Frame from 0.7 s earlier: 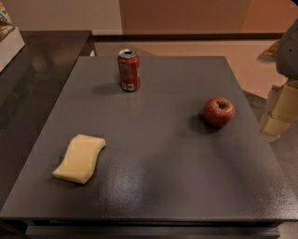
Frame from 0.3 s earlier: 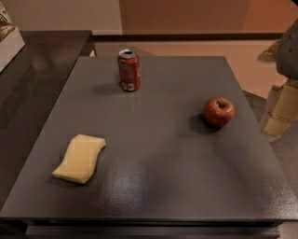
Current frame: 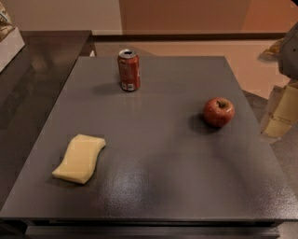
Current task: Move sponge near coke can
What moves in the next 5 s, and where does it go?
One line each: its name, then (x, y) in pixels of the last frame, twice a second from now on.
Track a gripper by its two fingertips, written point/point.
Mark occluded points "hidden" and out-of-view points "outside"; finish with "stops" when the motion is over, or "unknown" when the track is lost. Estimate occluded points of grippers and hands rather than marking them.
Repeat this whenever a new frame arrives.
yellow sponge: (80, 158) (80, 158) (80, 158) (80, 158) (80, 158) (80, 158) (80, 158) (80, 158) (78, 160) (78, 158) (89, 146)
robot gripper: (268, 139)/(261, 57) (238, 156)/(239, 68) (201, 172)/(209, 82) (162, 185)/(177, 99) (133, 191)/(155, 110) (108, 195)/(135, 119) (87, 197)/(116, 124) (69, 199)/(99, 128) (64, 189)/(88, 140) (69, 175)/(85, 148) (80, 160)/(92, 141)

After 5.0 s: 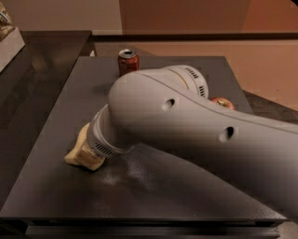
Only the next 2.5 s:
yellow sponge: (89, 146) (105, 128) (122, 110) (136, 97) (140, 94) (142, 96)
robot gripper: (80, 160)/(92, 141) (97, 141)/(108, 124) (115, 121)/(124, 106) (129, 107)/(138, 93) (132, 104)/(142, 91) (135, 104)/(144, 92)

